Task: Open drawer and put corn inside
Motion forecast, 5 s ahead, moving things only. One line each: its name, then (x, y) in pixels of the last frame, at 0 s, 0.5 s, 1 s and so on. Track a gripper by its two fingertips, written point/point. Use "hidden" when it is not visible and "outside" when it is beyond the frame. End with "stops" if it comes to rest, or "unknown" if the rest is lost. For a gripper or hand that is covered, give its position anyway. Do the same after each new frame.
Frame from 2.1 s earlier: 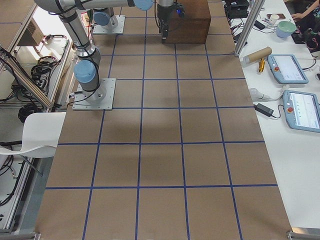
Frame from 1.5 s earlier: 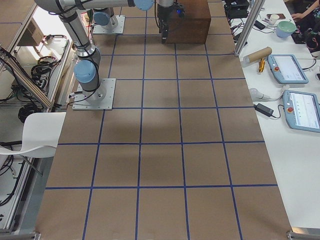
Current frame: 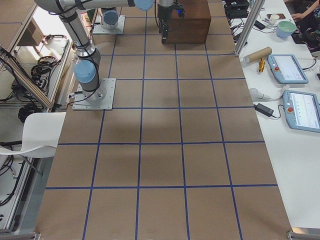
robot's left gripper: outside outside outside (180, 1)/(181, 3) (182, 3)/(183, 4) (181, 7)/(182, 8) (181, 8)/(182, 9) (180, 6)/(182, 7) (179, 3)/(181, 4) (177, 1)/(179, 2) outside/(178, 1)

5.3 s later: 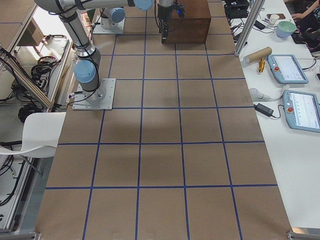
robot's left gripper: outside outside outside outside outside/(174, 2) (173, 1)/(174, 6) (173, 3)/(174, 7) (173, 5)/(173, 7) (174, 4)/(174, 6) (174, 4)/(174, 5) outside

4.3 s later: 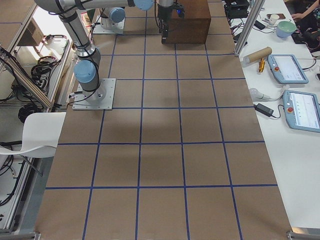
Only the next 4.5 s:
robot's left gripper: (174, 4)/(174, 5) (175, 1)/(175, 2) outside outside outside outside outside outside outside outside

